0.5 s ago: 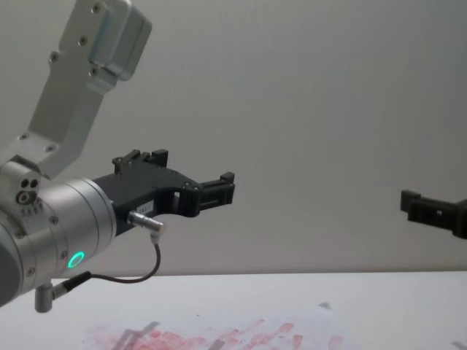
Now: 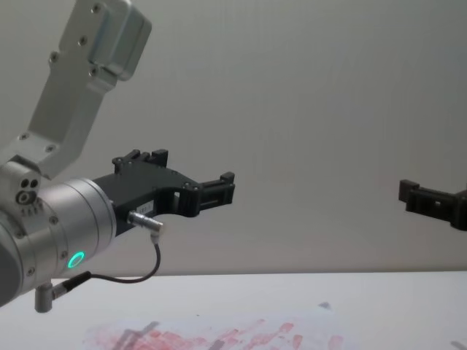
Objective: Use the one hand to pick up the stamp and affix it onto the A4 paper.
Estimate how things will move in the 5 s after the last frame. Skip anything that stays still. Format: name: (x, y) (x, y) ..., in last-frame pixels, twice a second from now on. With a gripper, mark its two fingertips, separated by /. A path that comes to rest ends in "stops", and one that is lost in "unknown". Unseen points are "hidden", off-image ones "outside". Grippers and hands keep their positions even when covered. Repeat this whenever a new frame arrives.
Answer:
right gripper: (404, 190)/(466, 175) (424, 204)/(466, 188) (445, 217)/(466, 202) outside outside outside outside outside outside outside (383, 268)/(403, 260)

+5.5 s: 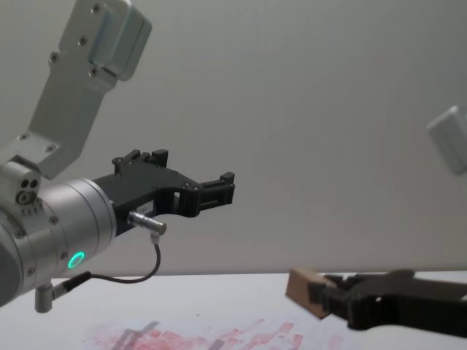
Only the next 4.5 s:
wooden block stamp: (311, 292) (298, 349) (293, 346) (324, 304) (363, 254) (448, 283) hidden hidden hidden hidden
right gripper: (312, 292)/(330, 284) (297, 349)/(314, 342) (294, 347)/(311, 336) (324, 305)/(342, 295) (362, 254)/(381, 245) outside outside outside outside outside

